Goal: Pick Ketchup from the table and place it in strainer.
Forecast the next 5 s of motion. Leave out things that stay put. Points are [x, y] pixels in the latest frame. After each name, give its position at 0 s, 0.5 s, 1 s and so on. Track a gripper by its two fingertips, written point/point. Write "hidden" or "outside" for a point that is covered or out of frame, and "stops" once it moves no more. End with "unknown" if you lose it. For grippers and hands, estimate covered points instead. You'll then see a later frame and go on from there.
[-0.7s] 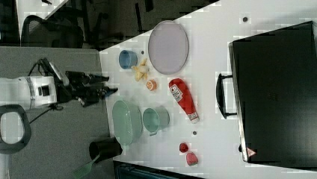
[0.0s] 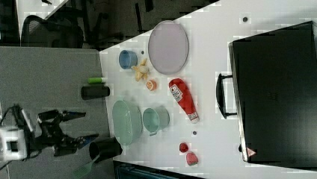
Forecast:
red ketchup bottle: [183, 98] [183, 98] [183, 98] [183, 98] [183, 97] [183, 94] [175, 94] [144, 92] [119, 100] [105, 111] [110, 114]
robot gripper: [86, 114]/[99, 135] [128, 109]/[137, 119] [163, 104]/[168, 106] [173, 98]/[178, 100] [181, 95]/[186, 96] [185, 97]/[189, 98] [179, 100]/[183, 101] [147, 99]/[151, 100] [122, 107]/[125, 108] [107, 118]/[110, 119] [111, 121]/[114, 121]

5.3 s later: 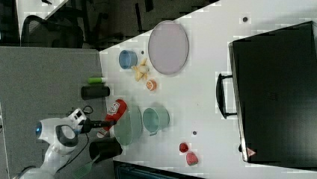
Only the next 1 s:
red ketchup bottle: [113, 116] [119, 117] [124, 117]
robot gripper: [113, 122]/[116, 123] [109, 117]/[115, 119] [104, 111]/[114, 115]

